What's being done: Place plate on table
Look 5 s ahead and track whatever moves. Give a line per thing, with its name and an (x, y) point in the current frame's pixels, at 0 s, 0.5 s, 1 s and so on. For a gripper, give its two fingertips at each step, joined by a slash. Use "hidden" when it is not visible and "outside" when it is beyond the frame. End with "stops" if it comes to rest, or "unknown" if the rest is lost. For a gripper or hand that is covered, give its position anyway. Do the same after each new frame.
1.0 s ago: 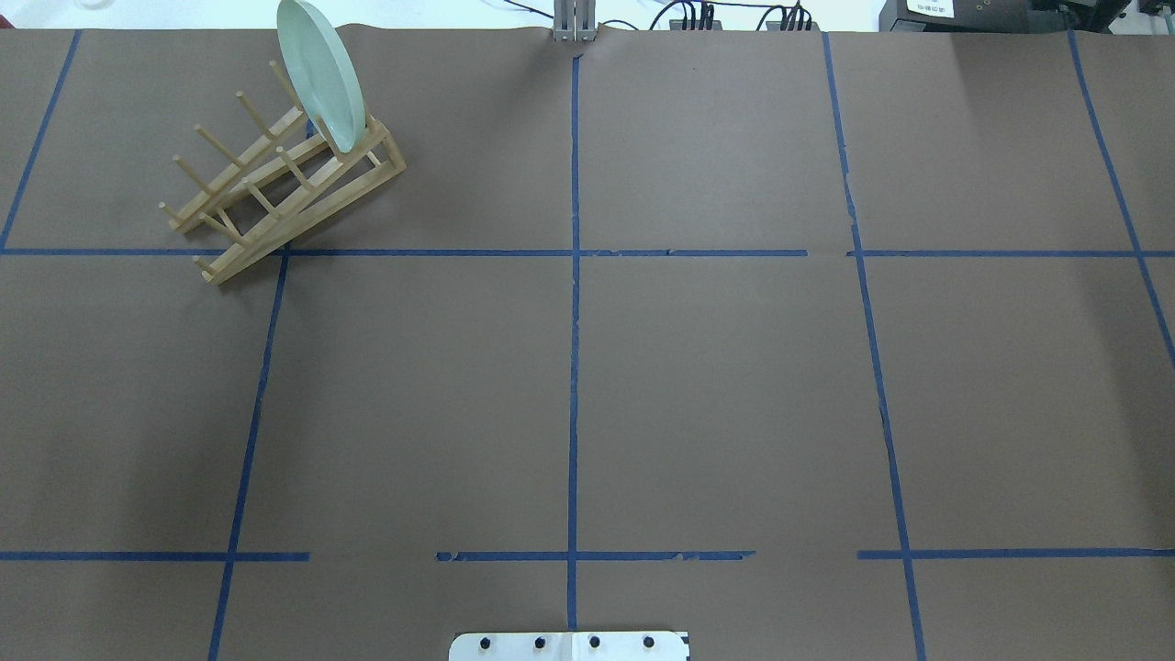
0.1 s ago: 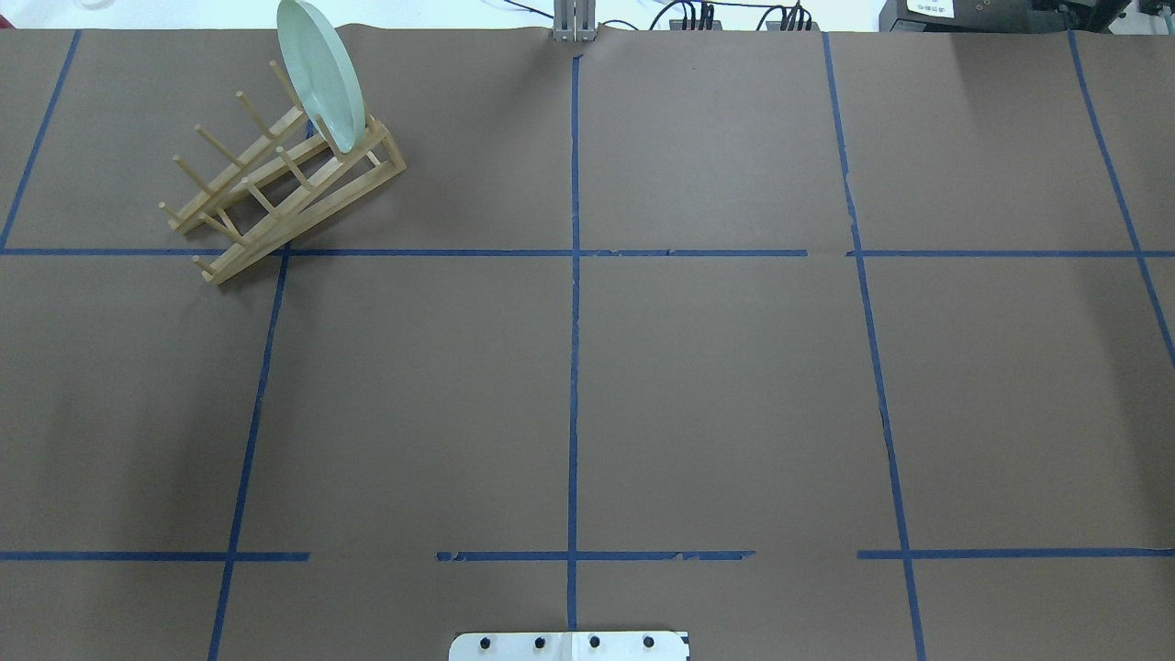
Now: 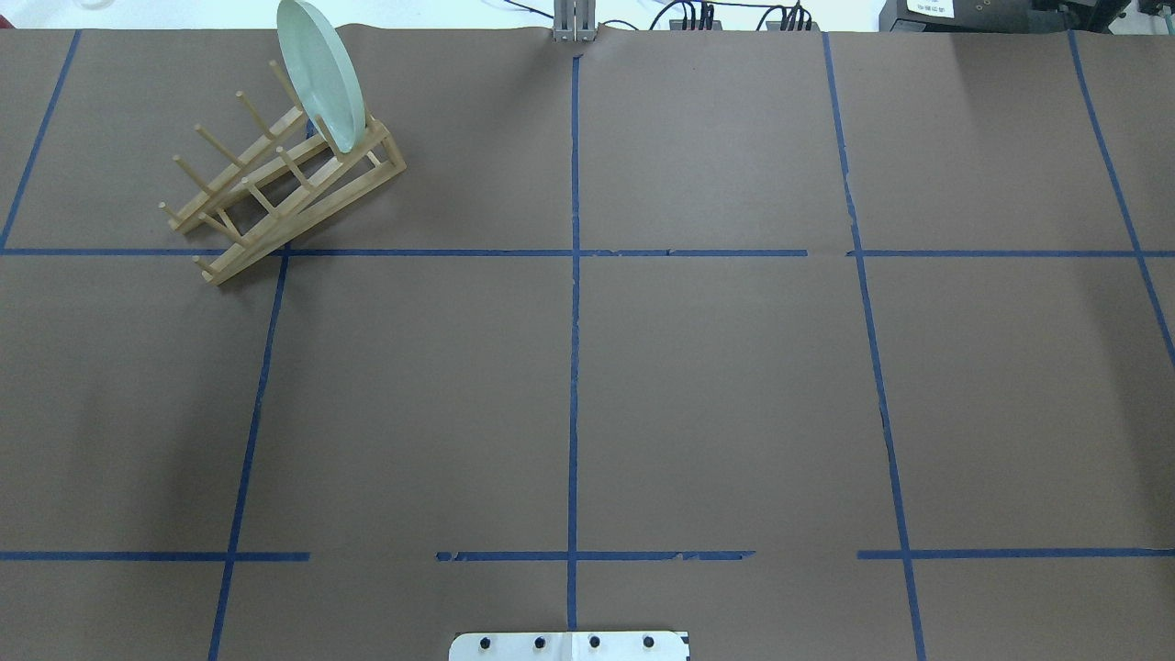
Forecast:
pale green plate: (321, 73) (321, 73) (321, 73) (321, 73) (321, 73) (321, 73) (321, 73) (337, 45) (352, 20) (403, 147) (413, 277)
robot's left gripper: outside outside (161, 62)/(206, 12) (243, 28)/outside (278, 39)/outside (306, 45)/outside (324, 27)/(328, 17) outside outside (427, 53)/(428, 51) (465, 239)/(467, 237)

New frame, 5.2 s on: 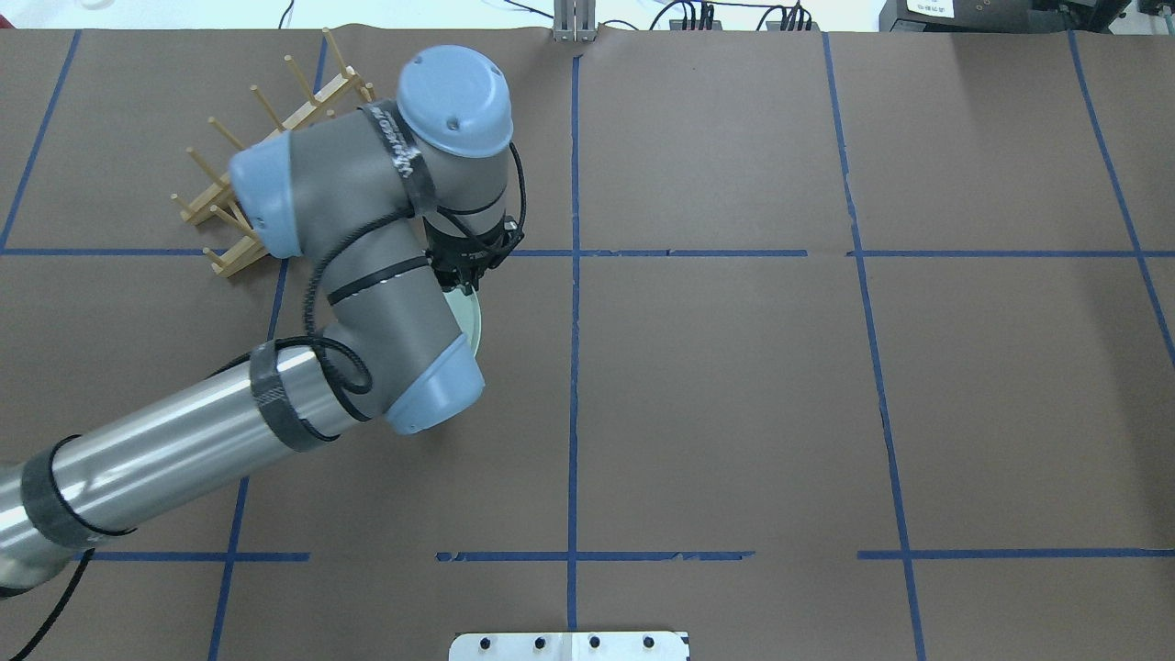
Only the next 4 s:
pale green plate: (409, 330) (404, 352) (400, 373) (395, 394) stops
robot's left gripper: (468, 286)/(470, 285) (462, 363)/(467, 361) (354, 255)/(415, 250) (36, 96)/(125, 98) outside outside outside outside outside

